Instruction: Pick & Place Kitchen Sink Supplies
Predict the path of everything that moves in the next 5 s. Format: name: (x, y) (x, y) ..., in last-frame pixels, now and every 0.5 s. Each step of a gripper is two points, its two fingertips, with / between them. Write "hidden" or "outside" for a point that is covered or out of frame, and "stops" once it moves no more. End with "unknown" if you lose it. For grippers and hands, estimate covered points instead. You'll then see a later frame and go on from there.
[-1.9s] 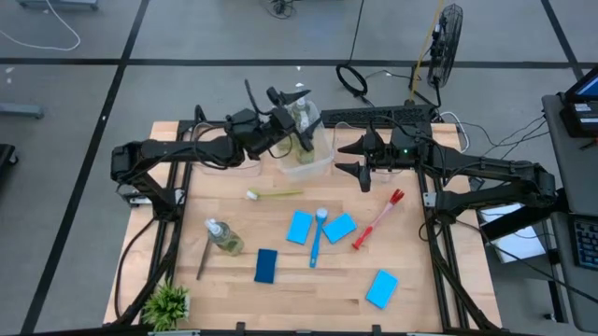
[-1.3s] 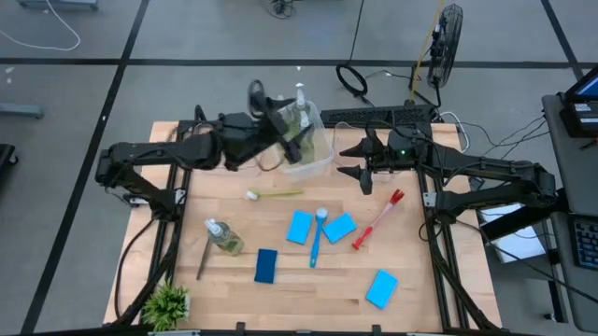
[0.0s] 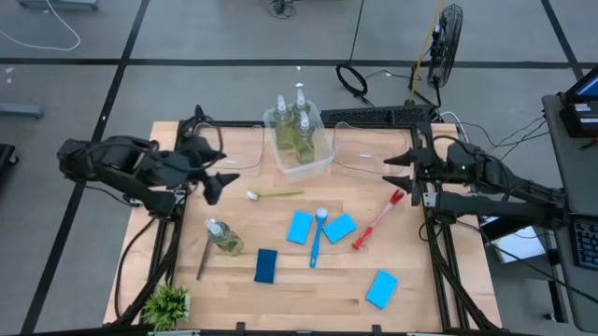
robot's left gripper: (229, 156)/(240, 175) (205, 176)/(216, 192) (197, 201)/(205, 218) (193, 225)/(204, 243) (197, 241)/(209, 260) (194, 242)/(209, 258) (199, 234)/(214, 249) (197, 235)/(209, 253) (201, 231)/(212, 250) (204, 227)/(215, 246) (203, 226)/(215, 245)
robot's right gripper: (382, 177)/(383, 163) (389, 178)/(391, 166) (378, 181)/(379, 171) (375, 181)/(377, 172) stops

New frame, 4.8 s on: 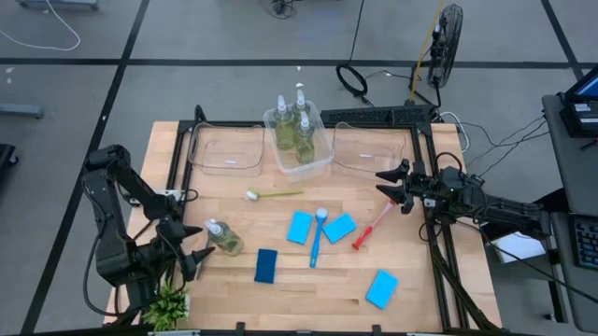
green liquid spray bottle: (225, 239) (225, 239) (225, 239) (225, 239) (225, 239) (225, 239) (225, 239) (224, 237) (223, 236) (221, 235) (230, 222)
robot's left gripper: (202, 227)/(214, 246) (207, 221)/(219, 239) (211, 214)/(224, 232) (211, 212)/(224, 231) (212, 214)/(225, 232) (213, 209)/(228, 226) (212, 212)/(227, 229) (214, 212)/(227, 226) (219, 215)/(225, 222) (221, 214)/(226, 220) (224, 200)/(229, 205)

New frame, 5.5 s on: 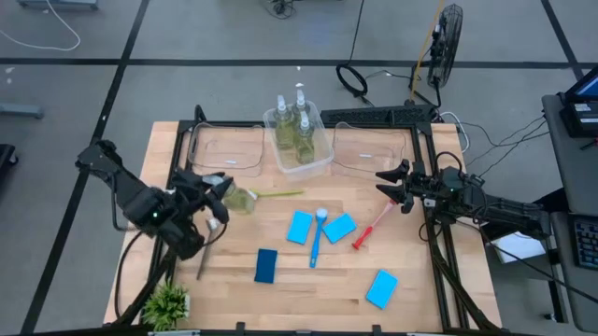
green liquid spray bottle: (233, 196) (255, 169) (277, 143) (288, 128) (284, 129) (283, 131) (284, 135) (287, 139) (289, 141) stops
robot's left gripper: (227, 171)/(233, 176) (253, 128)/(259, 133) (281, 95)/(288, 98) (285, 89)/(292, 92) (281, 93)/(288, 96) (279, 95)/(286, 98) (287, 99)/(294, 101) (289, 101)/(296, 104) (290, 106)/(297, 109) (295, 116)/(301, 118) (292, 119)/(299, 122)

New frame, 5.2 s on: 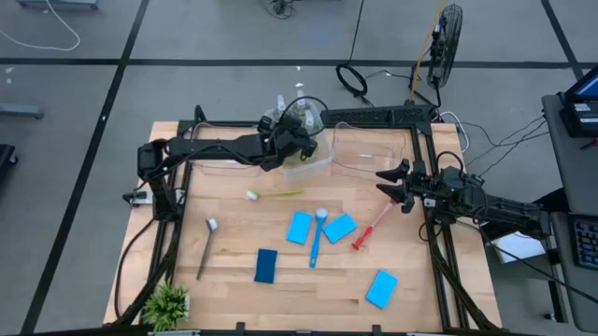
robot's left gripper: (291, 121)/(299, 125) (286, 119)/(301, 127) (281, 113)/(301, 127) (278, 117)/(299, 134) (277, 146)/(295, 166) (240, 196)/(258, 208) (214, 207)/(234, 215) (198, 226)/(218, 232) (196, 235)/(215, 240) (205, 241)/(218, 244) (212, 240)/(215, 241)

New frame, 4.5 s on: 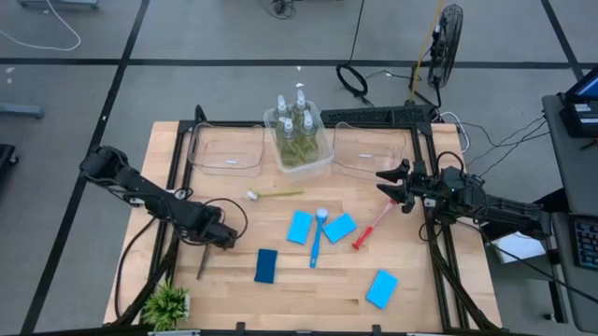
gray dish brush: (206, 247) (213, 248) (222, 245) (244, 225) (269, 189) (302, 175) (327, 174) (333, 170) (336, 165) (340, 165) (341, 167)
robot's left gripper: (205, 241)/(218, 244) (212, 240)/(215, 241) (220, 239)/(222, 239) (255, 218)/(255, 218) (274, 181)/(274, 181) (308, 168)/(308, 169) (334, 169)/(334, 170) (340, 166)/(341, 167) (341, 159)/(341, 159) (345, 159)/(345, 160) (346, 161)/(346, 162)
robot's right gripper: (376, 185)/(376, 175) (376, 185)/(376, 175) (376, 185)/(376, 175) (377, 184)/(376, 174) (369, 187)/(366, 178) (350, 190)/(347, 180) (339, 193)/(335, 182) (339, 194)/(334, 181) (339, 193)/(334, 181) (338, 191)/(335, 181) (337, 184)/(336, 182)

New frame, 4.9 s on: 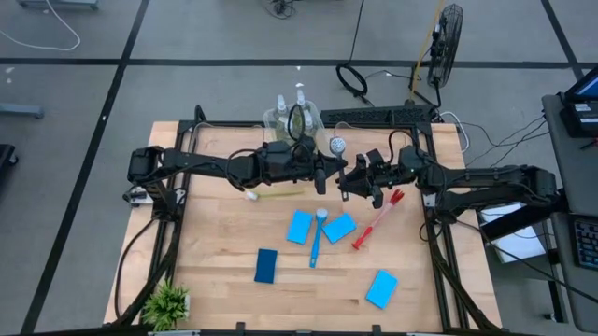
gray dish brush: (341, 167) (341, 166) (349, 154) (360, 140) (365, 148) (365, 153) stops
robot's left gripper: (346, 161)/(346, 162) (346, 161)/(346, 163) (334, 169)/(340, 180) (322, 176)/(330, 187) (323, 178)/(330, 189) (324, 181)/(330, 191) (324, 183)/(330, 195) (324, 183)/(330, 194) (324, 183)/(330, 195) (321, 184)/(326, 197) (317, 184)/(322, 194)
robot's right gripper: (337, 187)/(336, 182) (337, 180)/(336, 180) (344, 168)/(344, 167) (363, 152)/(363, 152) (372, 156)/(373, 156) (374, 154)/(374, 154) (374, 156)/(374, 156) (374, 157)/(374, 154) (373, 149)/(375, 142) (378, 158)/(382, 152) (386, 192)/(390, 187)

